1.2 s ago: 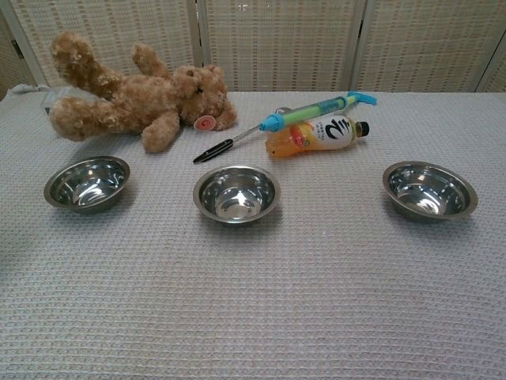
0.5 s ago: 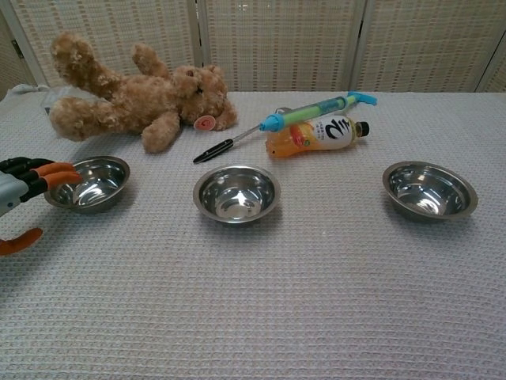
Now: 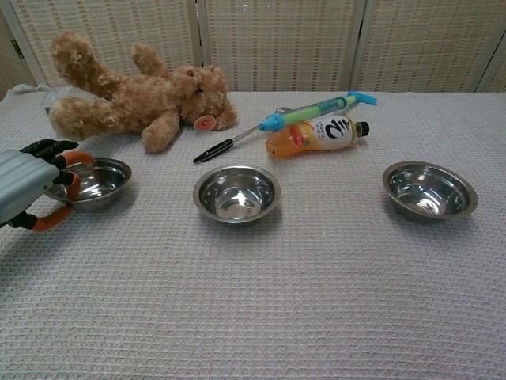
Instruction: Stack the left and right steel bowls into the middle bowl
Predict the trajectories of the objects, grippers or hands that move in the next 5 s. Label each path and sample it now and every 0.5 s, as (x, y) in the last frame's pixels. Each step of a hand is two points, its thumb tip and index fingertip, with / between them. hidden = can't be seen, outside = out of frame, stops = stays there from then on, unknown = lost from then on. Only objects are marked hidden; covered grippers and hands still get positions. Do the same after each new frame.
steel bowl: (88, 184) (133, 151) (221, 169) (241, 192) stops
steel bowl: (430, 192) (430, 192) (430, 192) (430, 192) (430, 192) (429, 188) (427, 184) (426, 173) (361, 149) (255, 161) (240, 190)
left robot hand: (70, 209)/(73, 198) (116, 180)/(118, 170) (193, 190)/(207, 173) (161, 201)/(201, 154) (56, 202)/(86, 141) (0, 198)/(9, 132) outside outside outside outside outside
right robot hand: outside outside outside outside outside (446, 222)/(422, 191) (446, 227)/(429, 205) (440, 213)/(432, 197) (368, 190)/(369, 180) (275, 194)/(257, 161) (271, 212)/(226, 144)

